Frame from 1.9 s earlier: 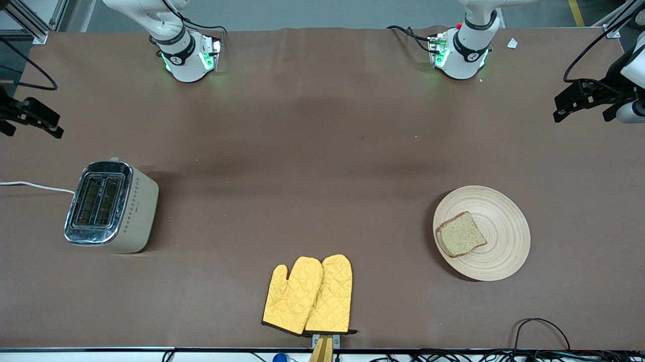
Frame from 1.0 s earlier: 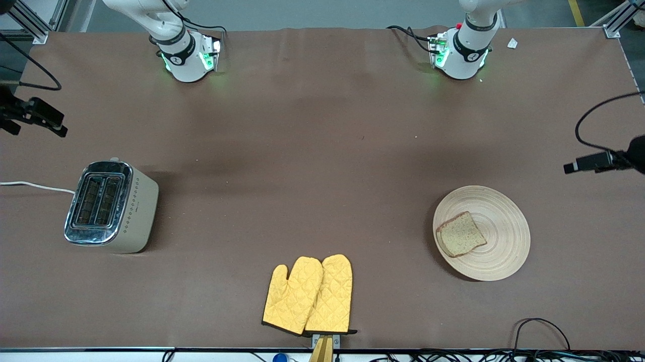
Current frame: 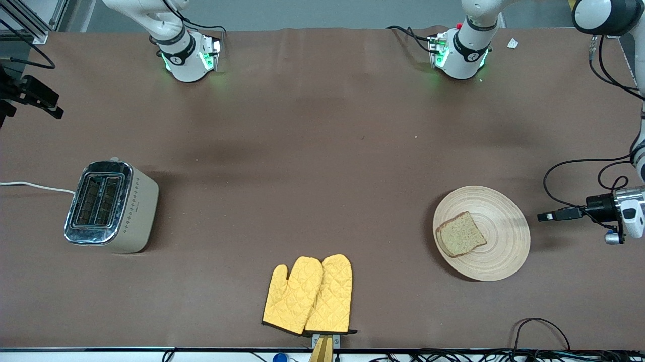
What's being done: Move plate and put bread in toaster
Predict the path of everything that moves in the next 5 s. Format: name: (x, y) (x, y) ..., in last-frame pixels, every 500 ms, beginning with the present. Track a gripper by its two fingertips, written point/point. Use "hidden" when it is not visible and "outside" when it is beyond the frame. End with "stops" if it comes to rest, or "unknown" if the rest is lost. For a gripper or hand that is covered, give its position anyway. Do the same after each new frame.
round wooden plate: (482, 233) (482, 233) (482, 233) (482, 233) (481, 234) (469, 238) (434, 233) (362, 206) (308, 190) (300, 189) (299, 189)
slice of bread: (461, 234) (461, 234) (461, 234) (461, 234) (460, 235) (448, 241) (411, 235) (340, 203) (287, 187) (281, 187) (280, 187)
robot's left gripper: (540, 218)/(545, 216) (523, 221)/(526, 220) (517, 223)/(518, 221) (513, 223)/(514, 222) (513, 224)/(513, 223) (505, 227)/(505, 227) (472, 227)/(472, 228) (403, 211)/(404, 211) (341, 194)/(342, 195) (333, 193)/(334, 194) (349, 213)/(358, 217)
robot's right gripper: (18, 114)/(61, 116) (40, 111)/(80, 112) (59, 130)/(97, 129) (109, 154)/(142, 154) (117, 150)/(147, 152) (154, 185)/(178, 191) (189, 190)/(211, 202) (186, 194)/(208, 204) (158, 201)/(185, 206) (181, 200)/(207, 206) (226, 187)/(250, 194)

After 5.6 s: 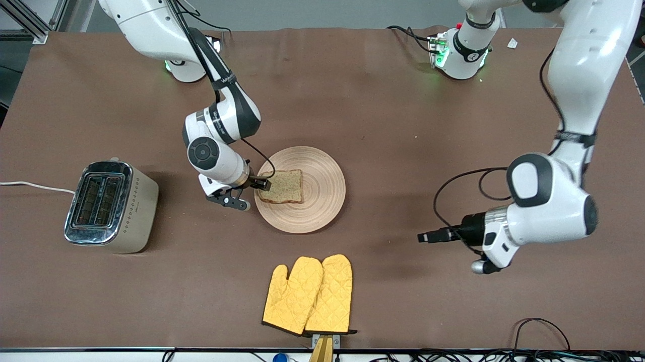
slice of bread: (280, 187) (280, 187) (280, 187) (280, 187) (283, 188) (281, 187) (248, 189) (185, 180) (128, 184) (97, 192) (92, 200)
robot's left gripper: (419, 238)/(438, 234) (491, 198)/(525, 193) (536, 138)/(580, 134) (546, 125)/(591, 121) (543, 119)/(587, 115) stops
robot's right gripper: (246, 182)/(265, 188) (252, 182)/(267, 185) (254, 182)/(265, 185) (256, 183)/(265, 185) (261, 183)/(266, 184) (262, 183)/(262, 184) (232, 182)/(232, 182) (165, 162)/(165, 162) (101, 168)/(102, 168) (67, 170)/(68, 171) (61, 180)/(61, 180)

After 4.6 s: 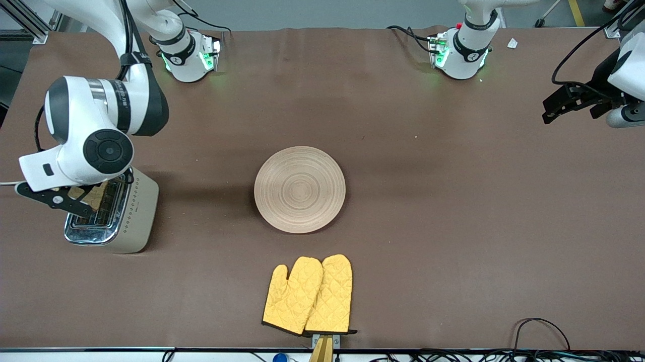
slice of bread: (92, 194) (92, 201) (95, 204) (99, 206) stops
robot's right gripper: (63, 172)/(64, 172) (61, 181)/(62, 181) (66, 184)/(66, 184) (72, 188)/(73, 189) (85, 198)/(86, 198) (89, 197)/(96, 199) (89, 194)/(122, 207) (60, 173)/(102, 188) (2, 129)/(52, 138) outside/(27, 140) outside/(21, 140)

